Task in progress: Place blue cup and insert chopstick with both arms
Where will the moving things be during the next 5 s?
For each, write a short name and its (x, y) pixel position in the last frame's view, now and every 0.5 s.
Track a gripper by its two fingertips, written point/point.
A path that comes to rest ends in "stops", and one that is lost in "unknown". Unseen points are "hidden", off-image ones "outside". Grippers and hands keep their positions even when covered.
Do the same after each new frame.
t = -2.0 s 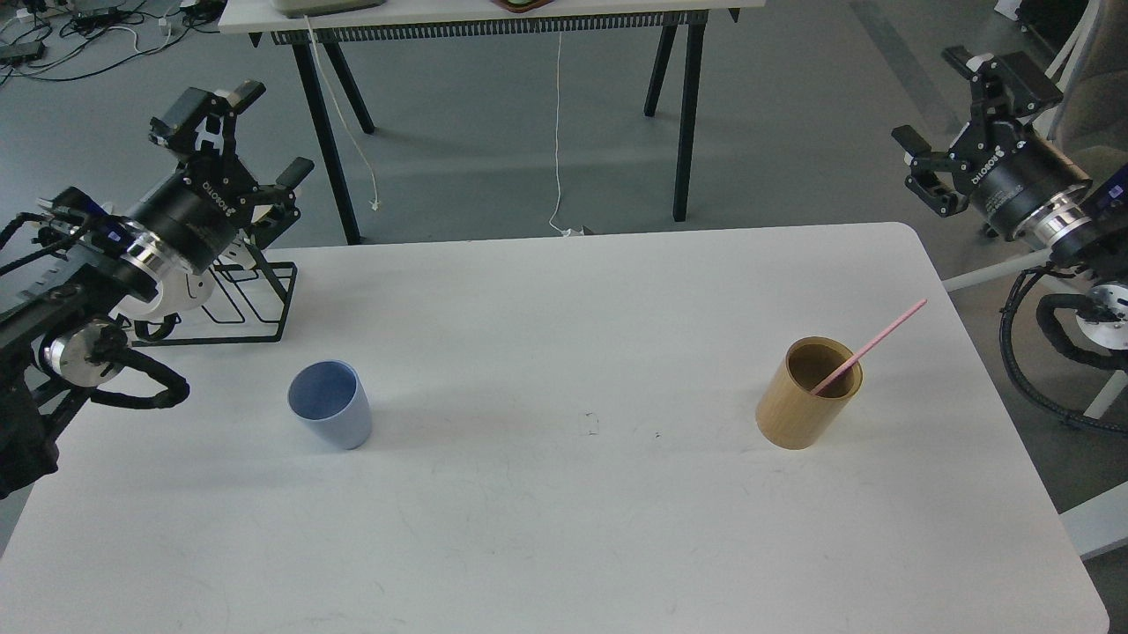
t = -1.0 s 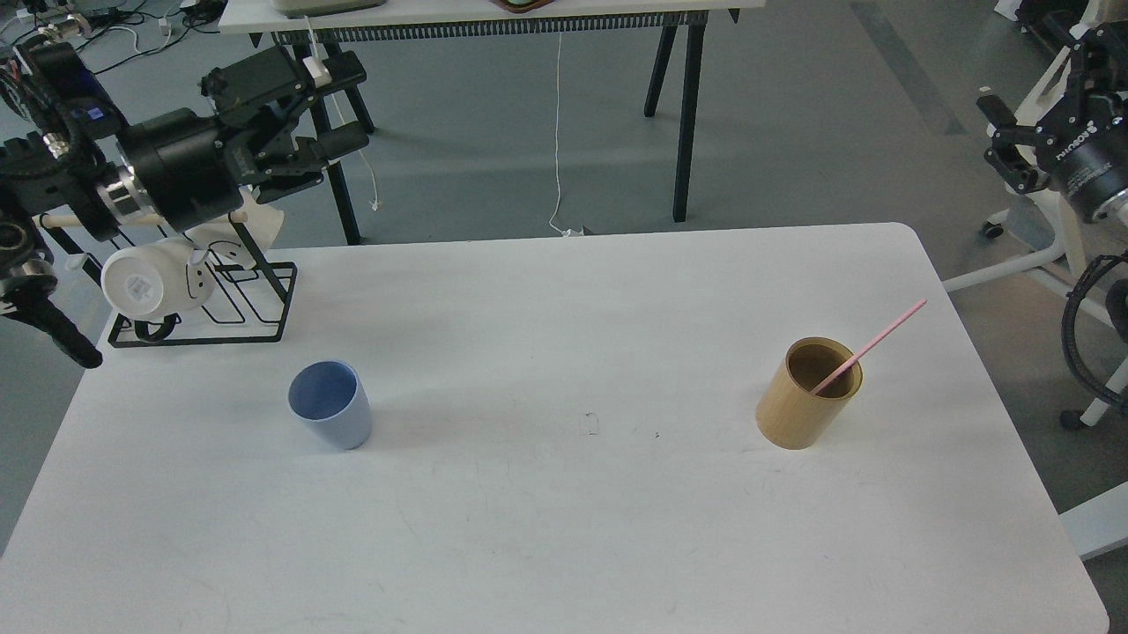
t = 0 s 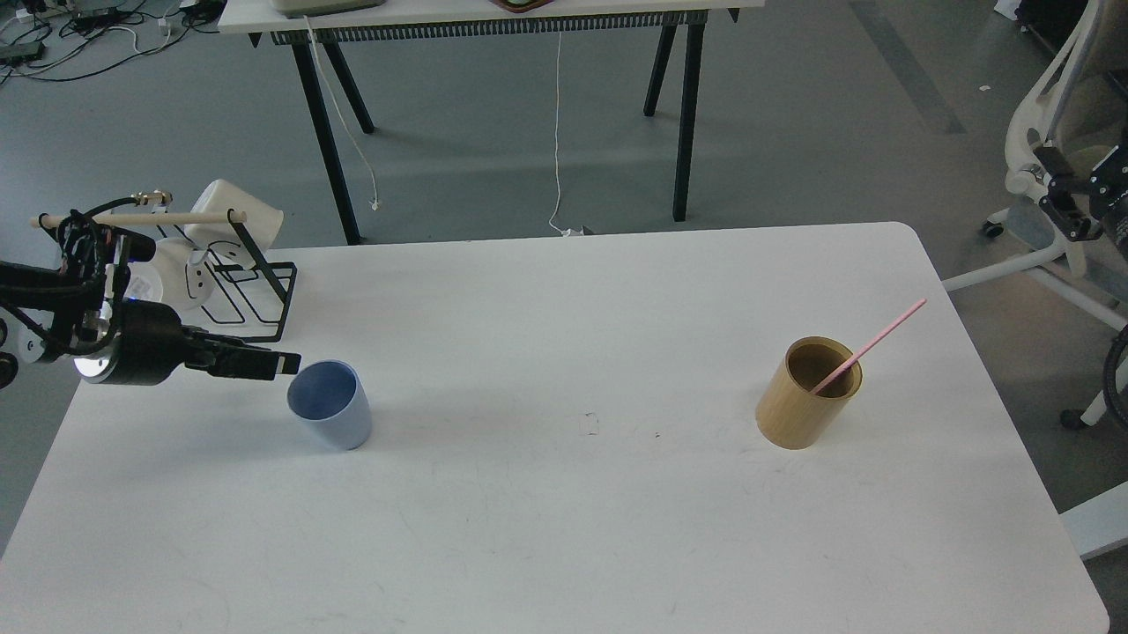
blue cup: (331, 405) (331, 405) (331, 405) (433, 381) (573, 347) (590, 376) (580, 388) (596, 394) stops
robot's left gripper: (292, 361)/(237, 346) (309, 384)/(264, 372) (303, 385)/(302, 384) (341, 353)/(341, 353) (578, 291)/(578, 291) (581, 347)/(581, 347) (572, 361)/(564, 350) (610, 350)/(575, 318) (605, 171)/(578, 209) (490, 41)/(505, 110) (444, 59)/(467, 128)
robot's right gripper: (1114, 78)/(1050, 148) outside/(1065, 150) outside/(1074, 159) outside/(1075, 164) outside outside outside outside (1088, 78)/(1063, 149) (967, 209)/(1007, 221) (907, 293)/(940, 300)

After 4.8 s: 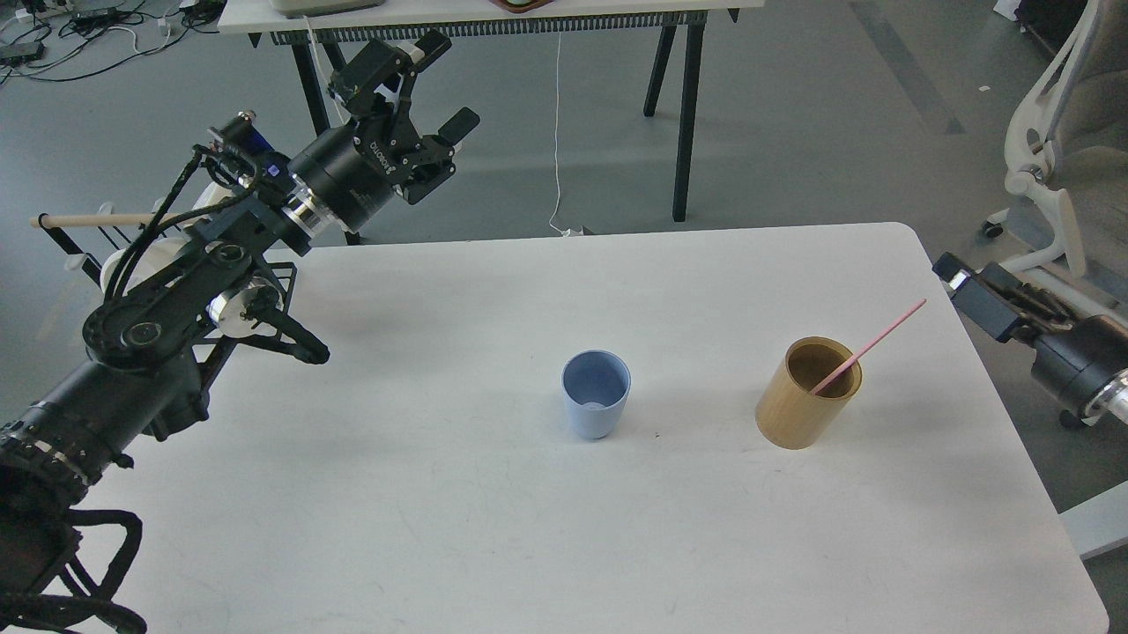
pink chopstick: (855, 359) (855, 359) (855, 359) (855, 359) (848, 359) (889, 305) (823, 280) (681, 278) (593, 313) (581, 345) (582, 348)
robot's left gripper: (448, 51)/(472, 121) (440, 72)/(463, 140) (443, 78)/(466, 145) (442, 85)/(465, 152) (445, 85)/(468, 152) (448, 87)/(470, 154) (433, 109)/(454, 173) (411, 134)/(431, 196) (408, 144)/(428, 205) (409, 146)/(429, 207) (390, 132)/(415, 195)
robot's right gripper: (928, 273)/(966, 280) (890, 322)/(911, 325) (880, 325)/(895, 327) (878, 325)/(884, 326) (873, 326)/(876, 326) (897, 284)/(898, 284) (942, 159)/(942, 159) (669, 206)/(669, 206) (581, 269)/(588, 263) (581, 271)/(622, 241) (770, 48)/(752, 115)

